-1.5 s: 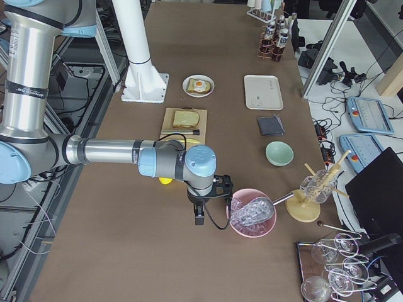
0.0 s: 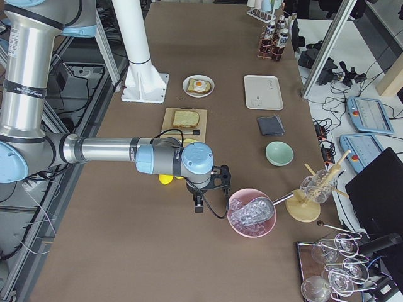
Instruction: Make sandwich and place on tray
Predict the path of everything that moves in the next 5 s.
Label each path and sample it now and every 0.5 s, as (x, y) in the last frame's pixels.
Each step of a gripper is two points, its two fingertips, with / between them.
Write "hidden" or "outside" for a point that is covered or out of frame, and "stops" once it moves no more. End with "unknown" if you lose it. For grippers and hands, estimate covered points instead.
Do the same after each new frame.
plain bread slice: (186, 119) (186, 119) (186, 119) hidden (186, 119) (186, 119) (186, 119) (186, 119) (187, 118) (188, 118) (194, 100)
robot's right gripper: (197, 184)/(198, 206) (200, 167)/(202, 188) (204, 143)/(204, 162) (198, 125)/(197, 141) (188, 114)/(187, 128) (185, 108)/(184, 120) (182, 113)/(181, 123) (181, 118)/(180, 126) (180, 121)/(179, 127) (181, 121)/(181, 123) (188, 104)/(188, 106)

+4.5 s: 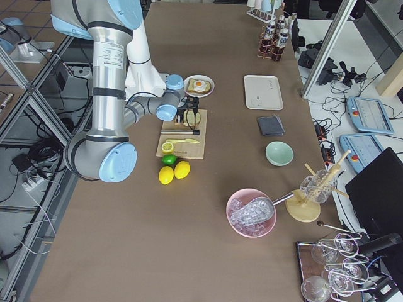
plain bread slice: (188, 118) (194, 99) (197, 89) (198, 86) (199, 83) stops
robot's left gripper: outside outside outside outside outside outside outside (212, 4)/(211, 7) (211, 24)/(210, 27) (205, 51)/(204, 55) (200, 67)/(199, 71)
robot's right gripper: (182, 120)/(181, 122) (189, 103)/(189, 105) (189, 87)/(189, 88) (189, 81)/(189, 82) (193, 83)/(193, 83) (194, 84)/(194, 85) (195, 77)/(193, 86) (204, 81)/(201, 95) (210, 102)/(209, 117) (210, 128)/(211, 146) (204, 146)/(206, 164)

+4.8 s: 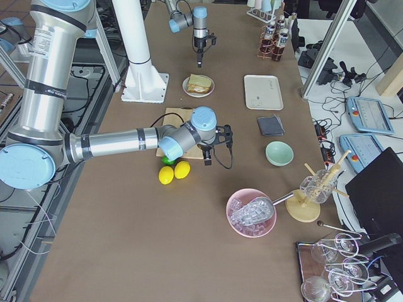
plain bread slice: (200, 82) (200, 82) (200, 82) (198, 83) (201, 80) (213, 76) (232, 77) (250, 79) (259, 81) (264, 83) (267, 85)
white plate with egg toast: (198, 86) (198, 86) (198, 86) (197, 86) (200, 84) (212, 79) (230, 81) (248, 83) (257, 85) (262, 86) (265, 88)
robot's left gripper: (201, 63)/(199, 67) (199, 72)/(198, 75) (198, 75)/(197, 78) (196, 77)/(196, 78) (199, 75)/(199, 75) (211, 70)/(211, 70) (229, 70)/(229, 70) (243, 73)/(243, 74) (250, 77)/(251, 77) (255, 79)/(255, 79) (256, 81)/(256, 81)
robot's right gripper: (206, 142)/(208, 161) (203, 149)/(205, 168) (203, 151)/(204, 170) (203, 152)/(204, 170) (203, 152)/(205, 170) (203, 153)/(205, 172) stops

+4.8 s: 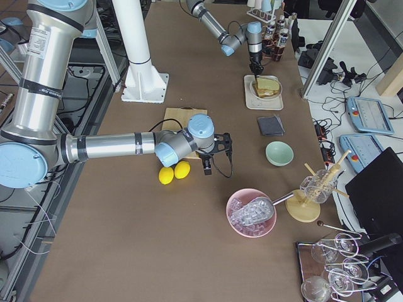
robot's left gripper: (256, 80)/(256, 80) (255, 81)/(255, 82) (254, 82)/(255, 82) (251, 75)/(256, 76) (245, 62)/(249, 63) (231, 41)/(234, 41) (226, 25)/(226, 27) (225, 11)/(222, 13) outside/(220, 2) outside outside
robot's right gripper: (206, 152)/(208, 171) (206, 152)/(208, 171) (206, 152)/(208, 171) (205, 152)/(207, 171) (205, 153)/(207, 172) (204, 157)/(206, 176) (204, 160)/(205, 178) (203, 163)/(204, 182) (201, 180)/(203, 199) (197, 199)/(199, 221) (204, 198)/(206, 220)

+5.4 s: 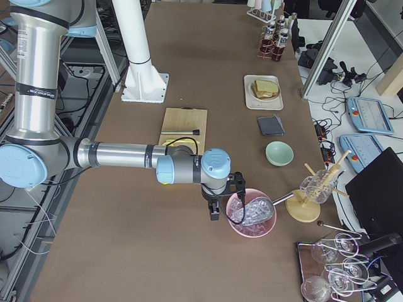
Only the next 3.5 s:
robot's right gripper: (210, 193)/(213, 215) (215, 186)/(218, 208) (209, 191)/(214, 212) (209, 188)/(213, 209) stops

